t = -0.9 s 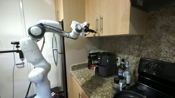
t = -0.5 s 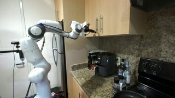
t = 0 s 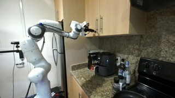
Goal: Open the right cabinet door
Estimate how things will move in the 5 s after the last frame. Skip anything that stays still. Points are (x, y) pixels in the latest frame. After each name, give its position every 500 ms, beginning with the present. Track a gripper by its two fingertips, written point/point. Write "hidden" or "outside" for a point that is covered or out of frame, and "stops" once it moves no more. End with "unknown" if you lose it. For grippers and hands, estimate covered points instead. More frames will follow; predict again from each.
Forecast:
gripper: (96, 32)/(92, 32) (97, 31)/(95, 32) (94, 23)/(92, 26) (92, 20)/(90, 24) (102, 28)/(98, 29) (104, 28)/(99, 28) (104, 28)/(101, 28) (102, 26)/(101, 26) (101, 25)/(101, 25) (98, 25)/(98, 25) (96, 24)/(96, 24)

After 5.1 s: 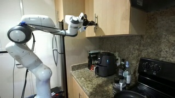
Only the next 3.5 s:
light wooden cabinet door with metal handle: (112, 17) (113, 17) (112, 17) (112, 17) (111, 17) (109, 17) (107, 17) (106, 17)
gripper: (97, 24)/(97, 24) (98, 25)/(98, 25) (96, 24)/(96, 24) (96, 24)/(96, 24) (96, 24)/(96, 24) (92, 23)/(92, 23) (89, 18)/(89, 18) (89, 16)/(89, 16)

